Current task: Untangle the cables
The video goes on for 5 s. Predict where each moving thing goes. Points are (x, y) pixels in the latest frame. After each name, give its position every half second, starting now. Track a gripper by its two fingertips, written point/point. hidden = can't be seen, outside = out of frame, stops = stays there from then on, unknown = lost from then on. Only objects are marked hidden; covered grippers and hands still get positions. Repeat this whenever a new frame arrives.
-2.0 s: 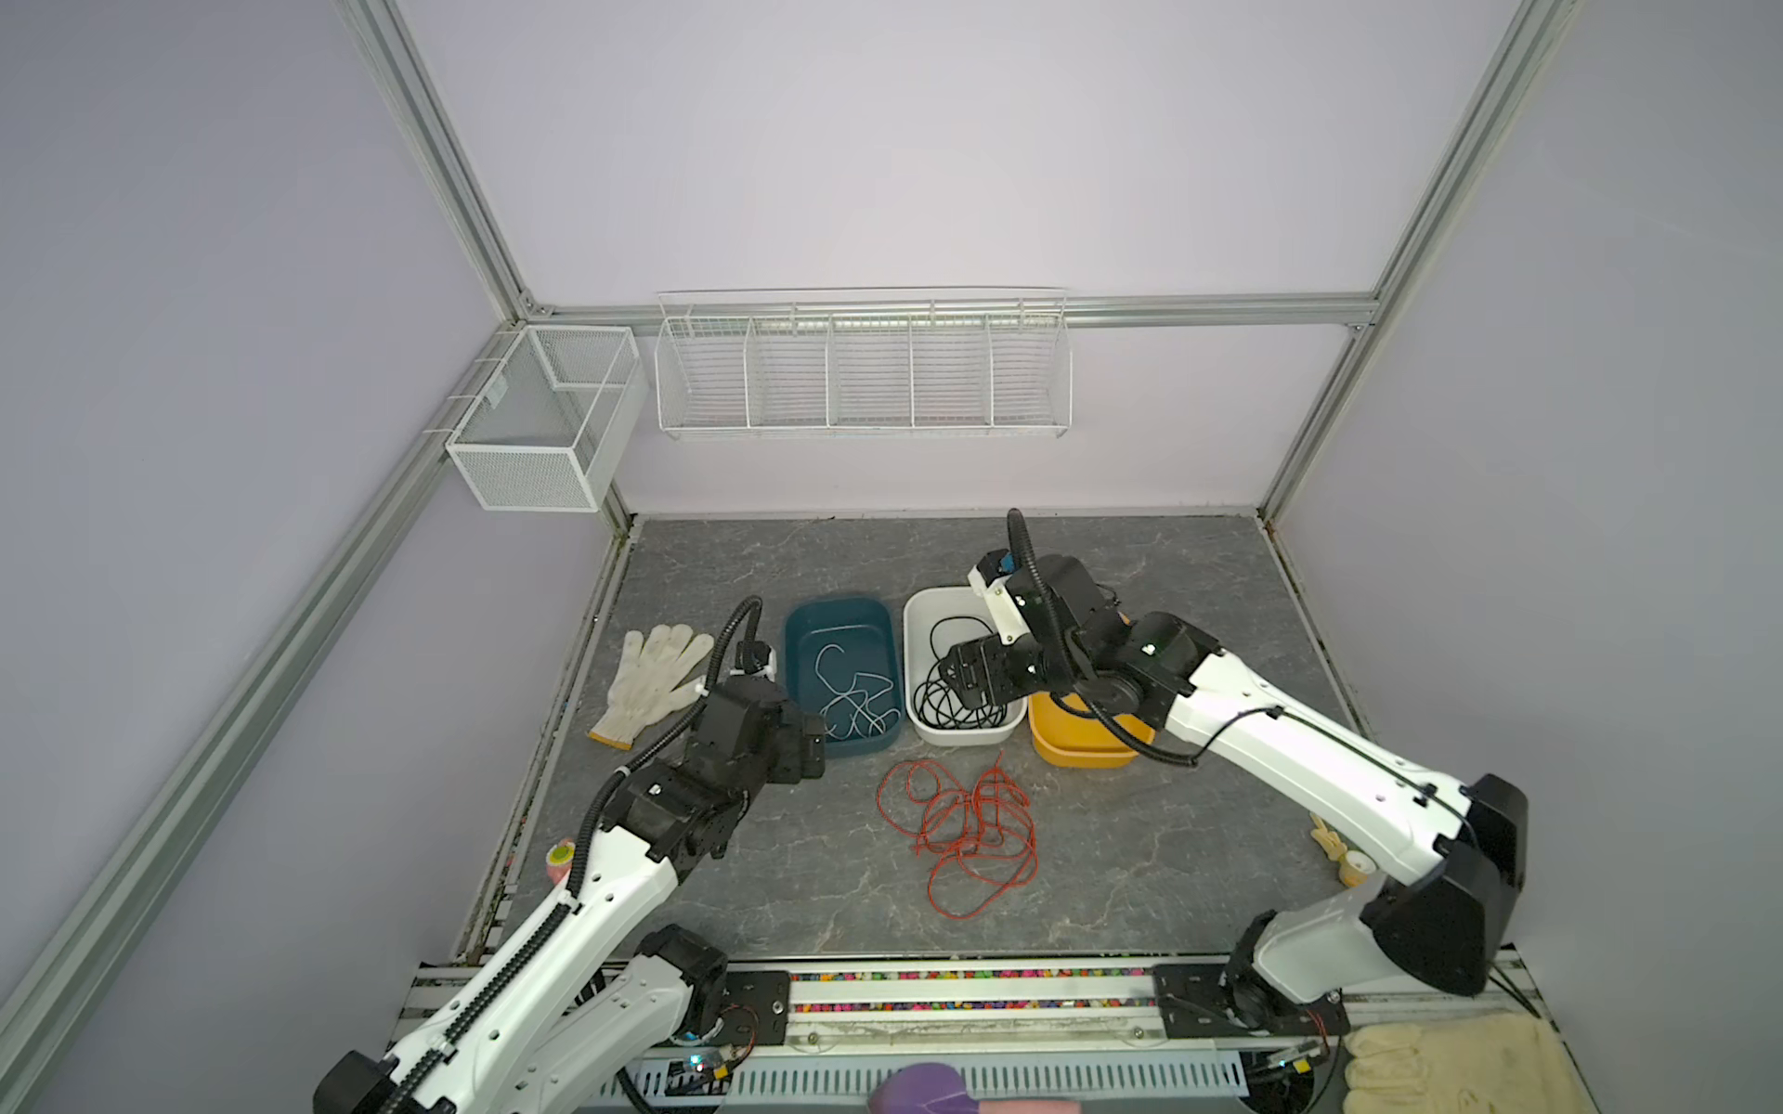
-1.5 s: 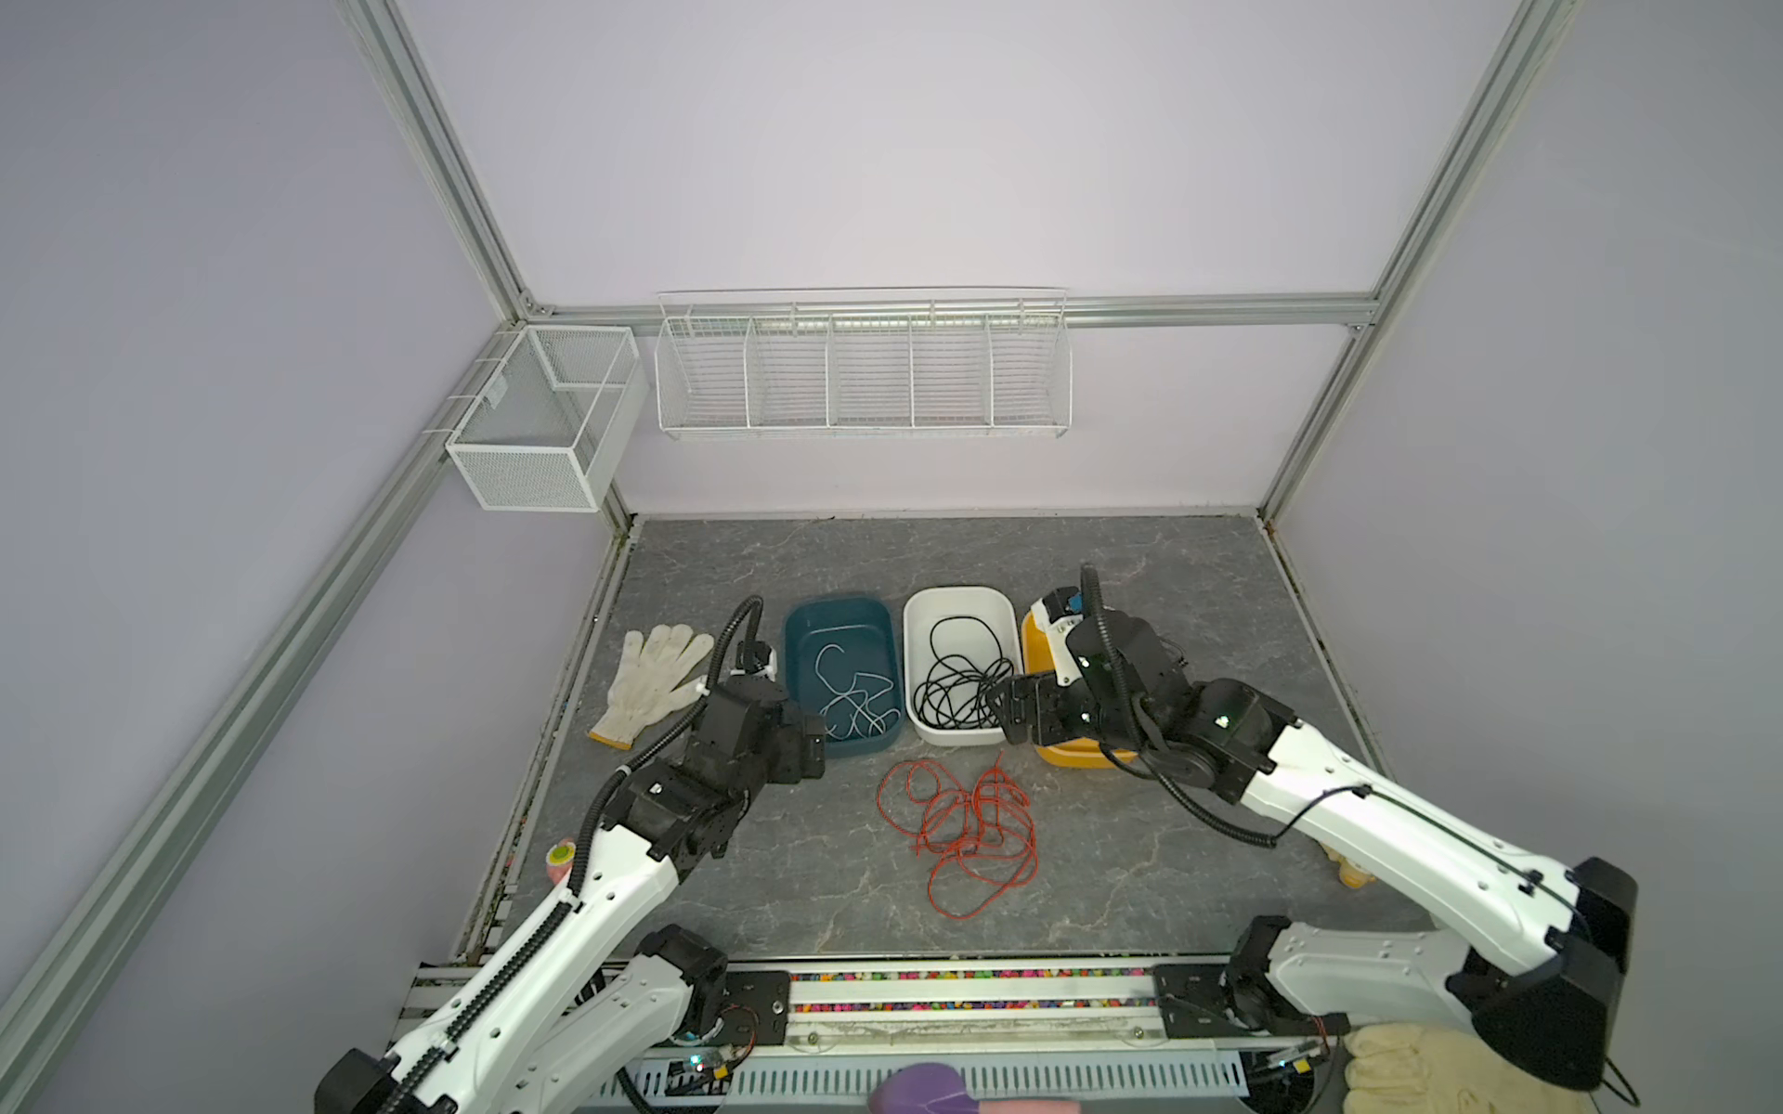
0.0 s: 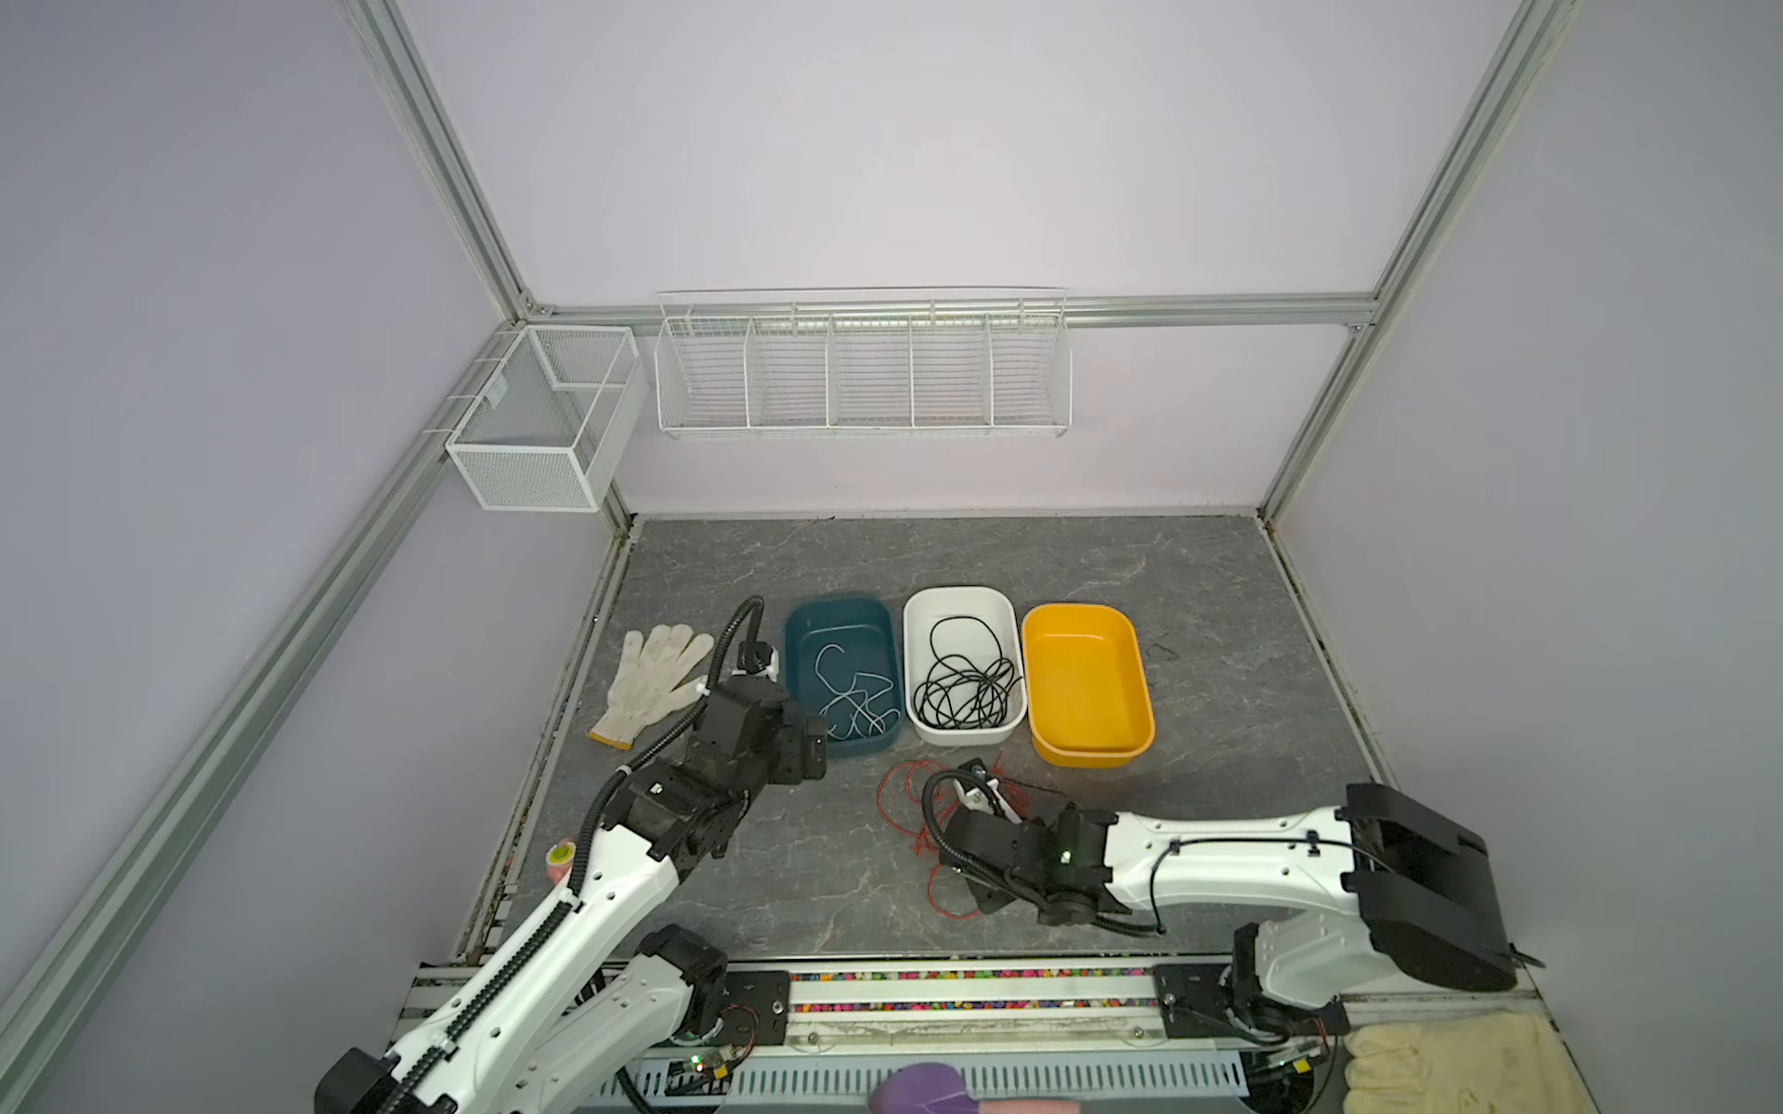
red cable: (953, 822) (949, 818) (938, 814) (930, 818) (924, 828) (924, 833) (916, 843) stops
red cable: (981, 830) (976, 827) (965, 825) (954, 829) (948, 841) (949, 845) (956, 855) stops
red cable: (975, 855) (964, 851) (949, 845) (939, 850) (942, 863) (944, 873) (944, 885) stops
red cable: (928, 808) (926, 808) (916, 809) (912, 818) (909, 827) (910, 832) (898, 850) stops
robot's right gripper: (969, 861)/(999, 846) (977, 852)/(985, 848) (962, 851)/(965, 849) (952, 842)/(955, 840) (954, 834)/(956, 831) (955, 825)/(958, 822) (955, 790)/(957, 786) (953, 816)/(971, 792) (1004, 826)/(1056, 805) (1006, 829)/(1044, 815) (1010, 833)/(1019, 829)

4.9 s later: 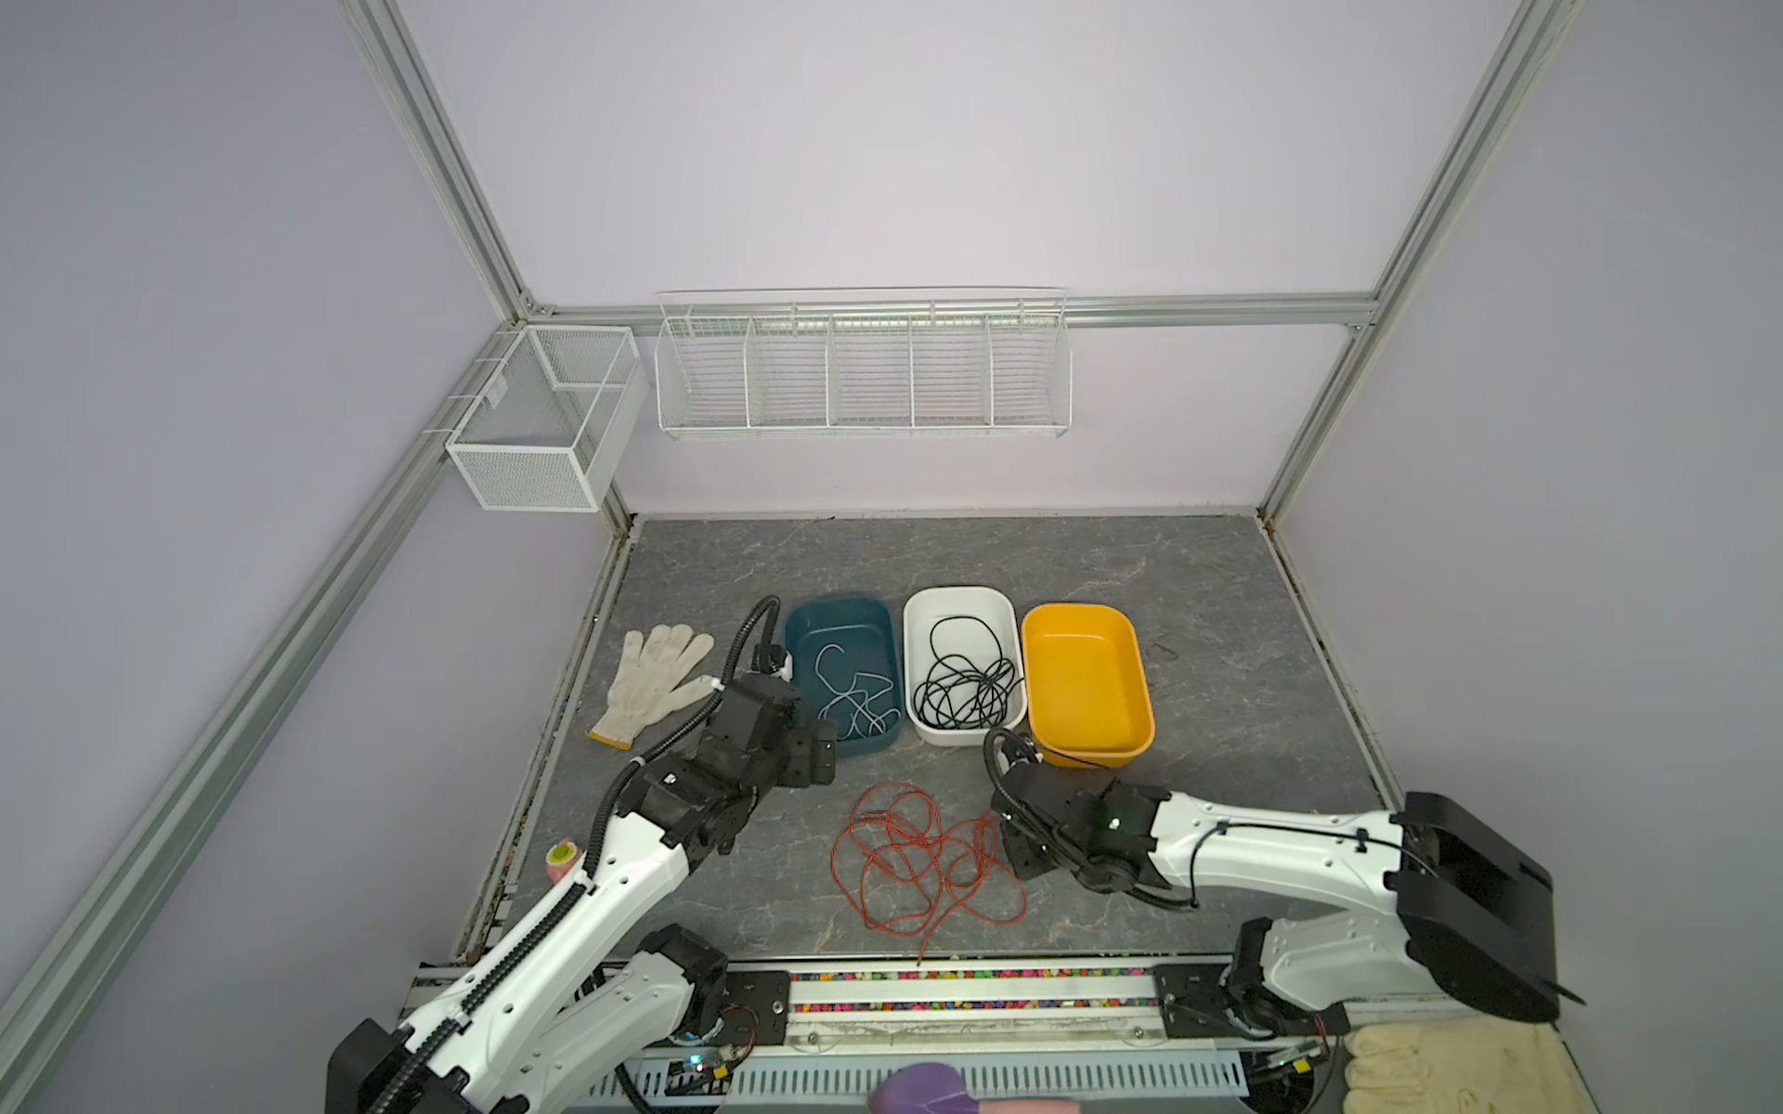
red cable: (958, 863) (972, 833) (986, 802) (1009, 756) (1005, 780) (990, 824) (978, 841) (964, 847) (933, 841) (911, 841) (913, 841)
red cable: (939, 891) (946, 873) (953, 855) (950, 843) (952, 850) (962, 861) (963, 873) (958, 880) (939, 877) (908, 877) (908, 877)
robot's left gripper: (751, 729)/(828, 733) (752, 729)/(828, 734) (753, 729)/(829, 735) (757, 731)/(833, 737) (761, 732)/(837, 739) (762, 731)/(837, 737) (763, 731)/(838, 738) (773, 733)/(848, 743) (808, 736)/(878, 757) (824, 742)/(891, 766) (840, 738)/(903, 761)
robot's right gripper: (1008, 835)/(1026, 827) (1015, 796)/(1018, 795) (1026, 765)/(1029, 764) (1038, 713)/(1041, 711) (1022, 733)/(1025, 731) (1041, 794)/(1044, 792) (1031, 838)/(1034, 837) (999, 829)/(1002, 827) (952, 817)/(955, 815) (905, 825)/(907, 822) (916, 828)/(919, 825)

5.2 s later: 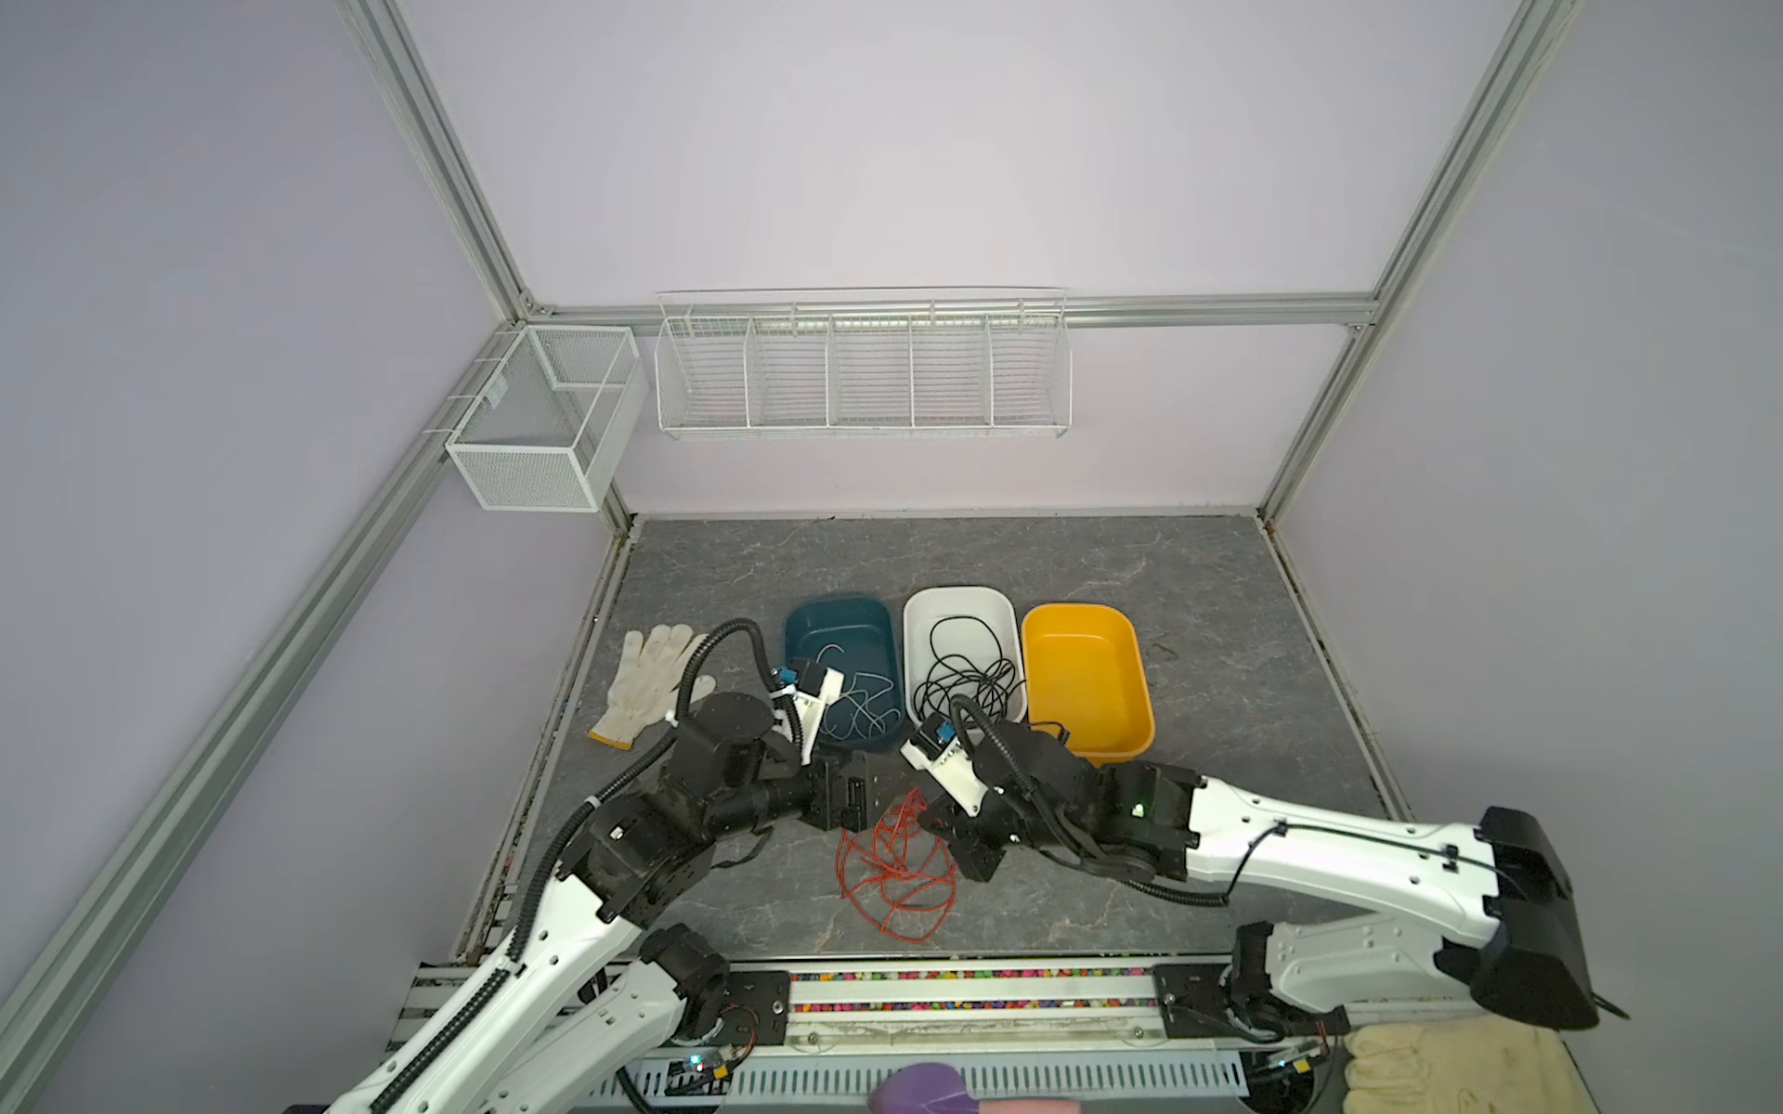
red cable: (894, 855) (900, 855) (900, 855) (900, 855) (900, 851) (897, 835) (897, 827) (902, 827) (912, 824) (914, 798) (908, 741)
red cable: (914, 841) (917, 841) (917, 841) (917, 841) (917, 841) (949, 837) (1026, 805) (1060, 771) (1059, 746) (1061, 737) (1063, 760)
red cable: (908, 877) (908, 877) (908, 877) (908, 877) (908, 877) (935, 870) (988, 849) (1006, 849) (1005, 847) (1008, 830) (1008, 831)
red cable: (889, 869) (894, 872) (894, 872) (894, 872) (894, 872) (895, 862) (897, 851) (897, 849) (900, 847) (901, 839) (891, 830)
robot's left gripper: (852, 756)/(909, 771) (856, 820)/(896, 826) (874, 826)/(906, 831) (887, 824)/(905, 828) (897, 824)/(900, 824) (867, 785)/(869, 786) (848, 778)/(851, 778) (865, 783)/(867, 783) (889, 783)/(891, 784) (909, 787)/(911, 787) (882, 667)/(884, 669)
robot's right gripper: (920, 822)/(922, 819) (926, 816)/(928, 813) (926, 815)/(928, 812) (926, 816)/(928, 813) (925, 816)/(928, 813) (967, 834)/(969, 831) (1096, 754)/(1098, 752) (1097, 741)/(1100, 738) (1115, 656)/(1119, 654) (1078, 671)/(1082, 668) (1104, 710)/(1107, 708)

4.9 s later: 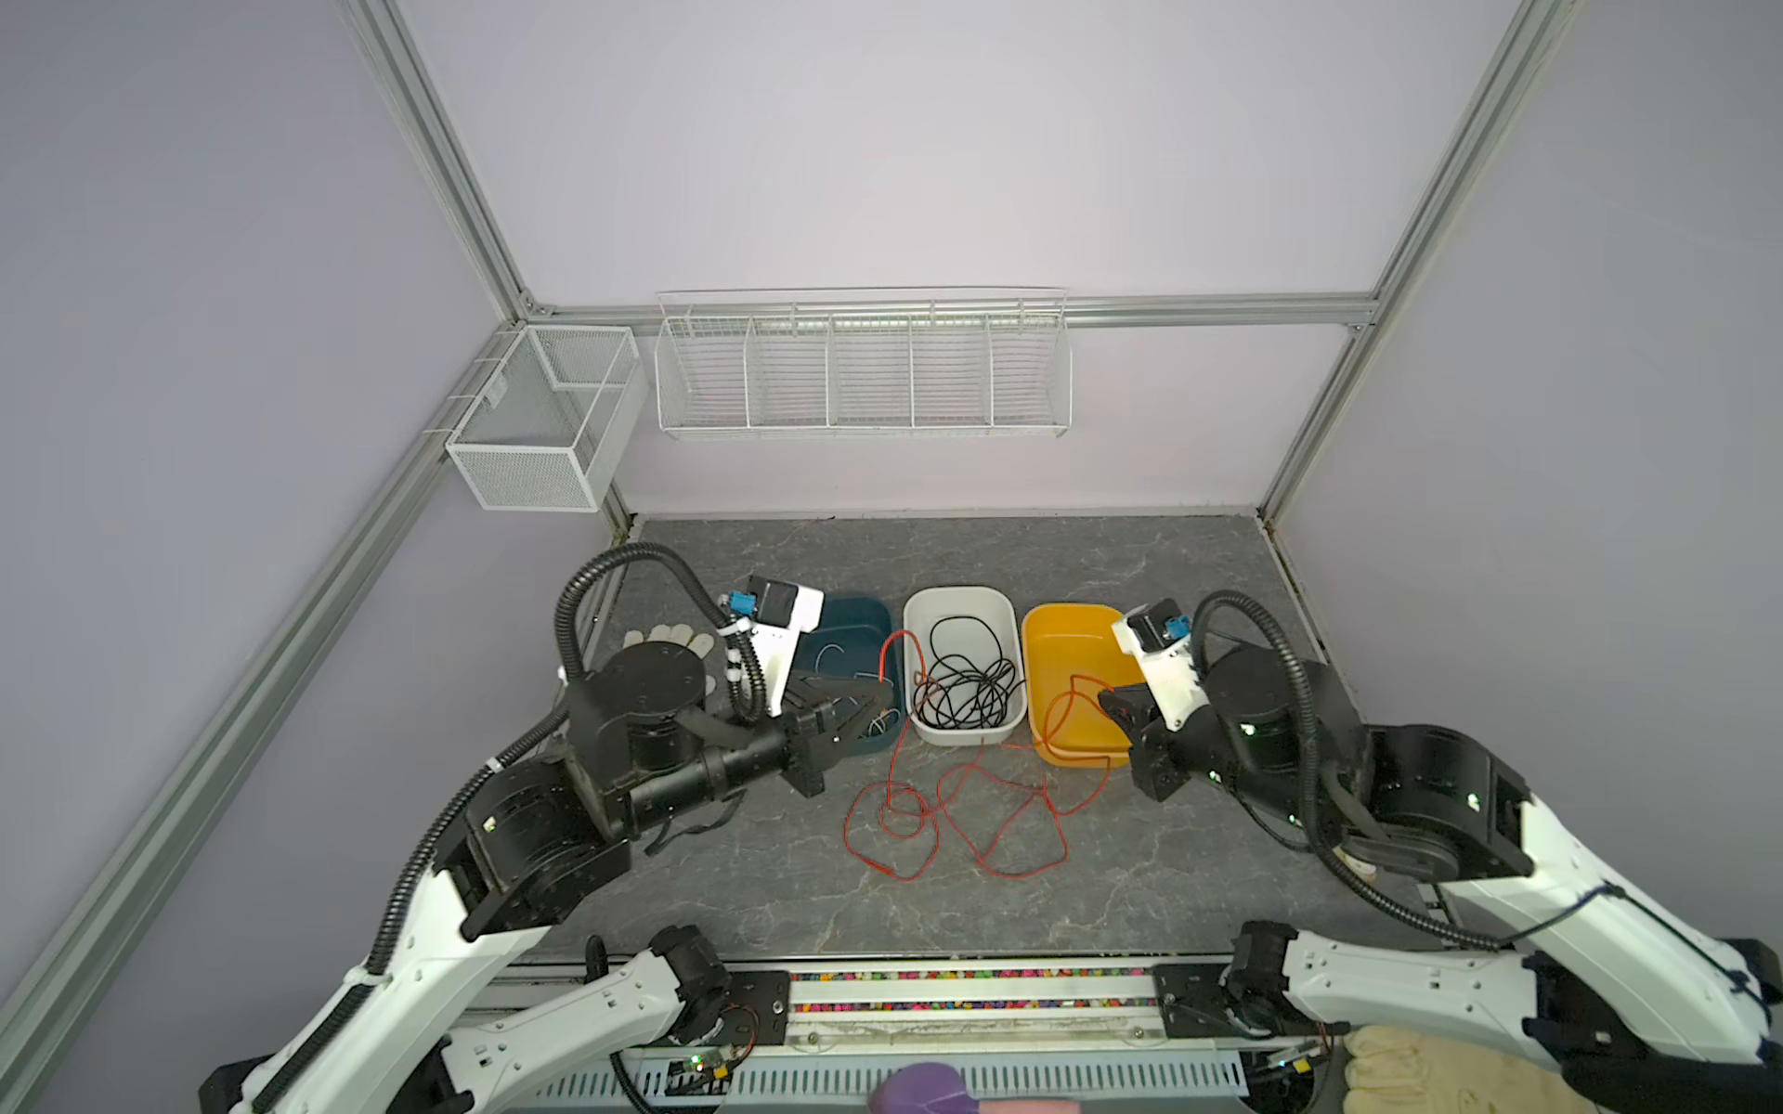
red cable: (908, 758) (908, 676) (908, 638) (920, 625) (919, 614) (905, 606) (914, 595) (929, 584) (1084, 551) (1064, 565) (1081, 632)
red cable: (1064, 752) (1060, 790) (1039, 815) (988, 840) (961, 851) (956, 850) (1012, 838) (1083, 823) (1156, 819) (1173, 833) (1171, 835)
red cable: (1008, 830) (1005, 834) (995, 844) (967, 873) (952, 887) (950, 883) (990, 871) (1041, 857) (1081, 861) (1112, 886) (1112, 886)
robot's left gripper: (888, 689)/(890, 690) (883, 577)/(886, 578) (887, 545)/(889, 547) (945, 530)/(947, 530) (956, 516)/(958, 517) (930, 508)/(932, 508) (852, 486)/(854, 487) (952, 499)/(955, 499) (1084, 445)/(1087, 446) (1119, 474)/(1122, 474) (1149, 538)/(1152, 539)
robot's right gripper: (1101, 699)/(1104, 696) (1109, 751)/(1112, 749) (1084, 796)/(1088, 795) (987, 830)/(994, 823) (920, 849)/(940, 825) (921, 827)/(924, 824) (1031, 808)/(1034, 807) (1104, 780)/(1107, 780) (1164, 787)/(1166, 785) (1176, 798)/(1178, 797) (1173, 803)/(1175, 802)

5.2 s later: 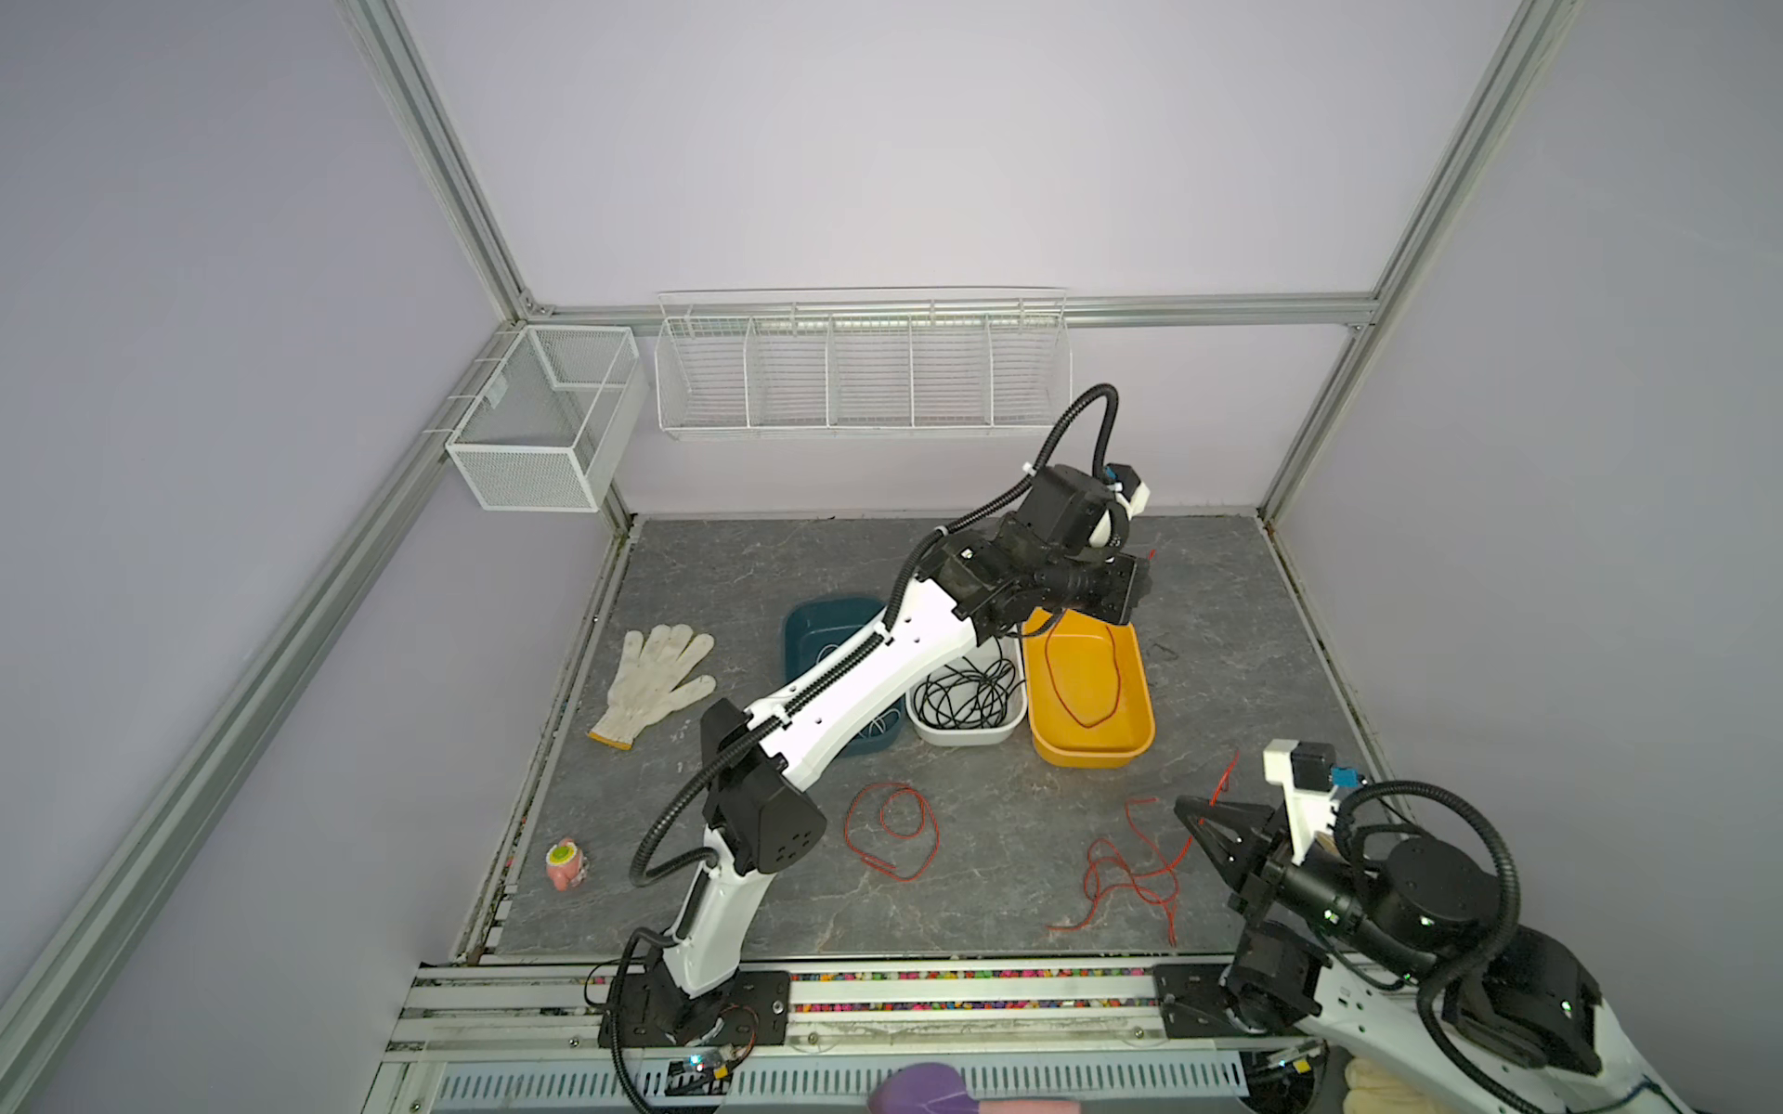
red cable: (1089, 663) (1084, 698) (1085, 701) (1090, 695) (1091, 688) stops
red cable: (1170, 835) (1170, 835) (1171, 835) (1173, 833) (1174, 831) (1185, 827) (1184, 806) (1161, 768) (1139, 749) (1123, 752) (1118, 761)
red cable: (1112, 886) (1112, 886) (1112, 886) (1112, 886) (1112, 886) (1113, 884) (1113, 880) (1110, 874) (1096, 870) (1079, 872) (1065, 874)
robot's left gripper: (1150, 589)/(1152, 589) (1132, 627)/(1134, 628) (1116, 672)/(1118, 673) (1087, 695)/(1090, 696) (1065, 691)/(1084, 698) (1036, 687)/(1069, 697) (1010, 801)/(1043, 829) (1056, 848)/(1083, 892) (1060, 842)/(1088, 889) (1051, 829)/(1079, 870) (1054, 832)/(1066, 848)
robot's right gripper: (1176, 804)/(1178, 802) (1177, 804)/(1179, 802) (1178, 803)/(1179, 801) (1179, 802)/(1180, 800) (1179, 802)/(1181, 800) (1189, 792)/(1191, 791) (1207, 763)/(1209, 763) (1165, 715)/(1167, 714) (1127, 701)/(1130, 700) (1113, 706)/(1115, 704) (1105, 711)/(1106, 709)

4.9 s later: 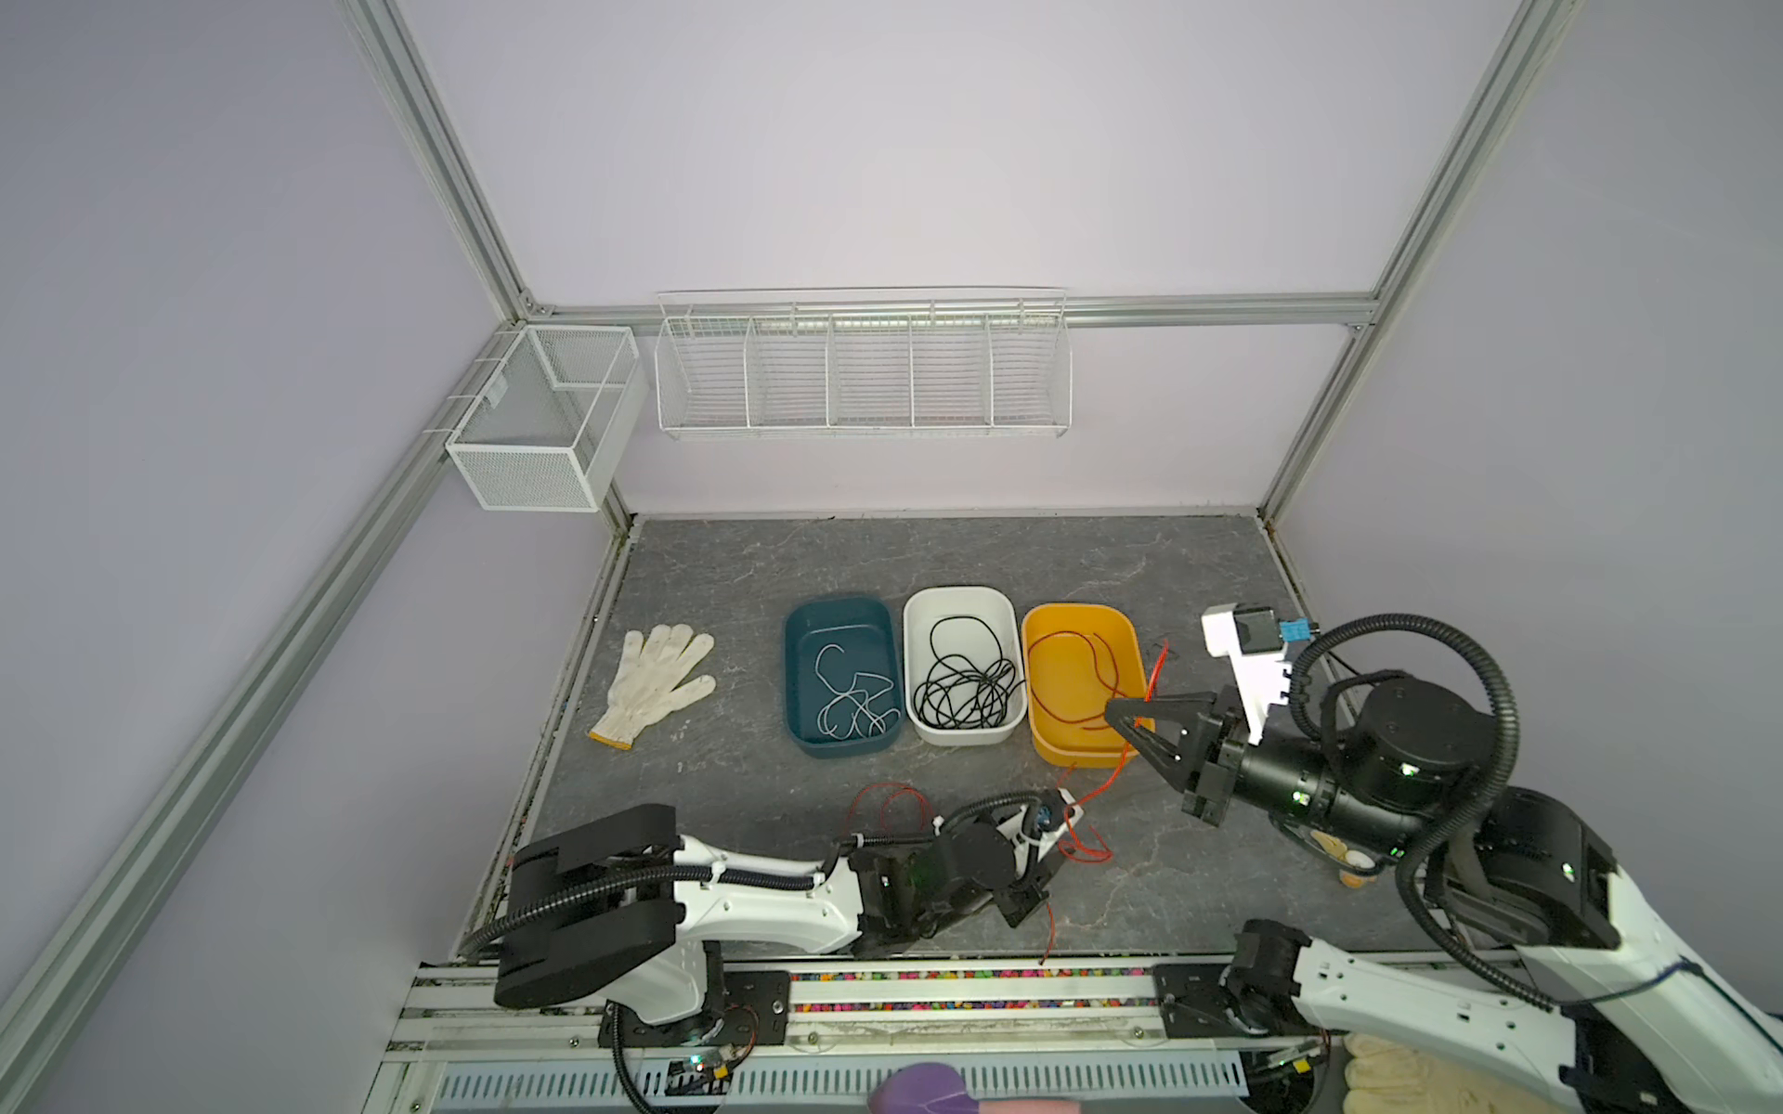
red cable: (1114, 758) (1128, 771) (1184, 785) (1240, 774) (1202, 734) (1145, 697) (1112, 673) (1093, 677) (1087, 686) (1089, 697) (1092, 710)
red cable: (1067, 874) (1061, 872) (1011, 847) (974, 807) (936, 777) (910, 776) (897, 770) (885, 758) stops
robot's left gripper: (1053, 829)/(1069, 851) (1048, 845)/(1050, 847) (995, 803)/(997, 805) (948, 766)/(951, 767) (925, 741)/(928, 742) (884, 771)/(886, 774) (877, 762)/(880, 764) (868, 748)/(870, 750) stops
robot's right gripper: (1103, 711)/(1105, 709) (1131, 703)/(1133, 701) (1220, 706)/(1221, 704) (1284, 711)/(1286, 709) (1191, 683)/(1194, 682) (1140, 634)/(1144, 633) (1111, 593)/(1115, 592) (1086, 590)/(1089, 590) (1065, 600)/(1068, 600) (1066, 639)/(1069, 639) (1059, 656)/(1064, 658)

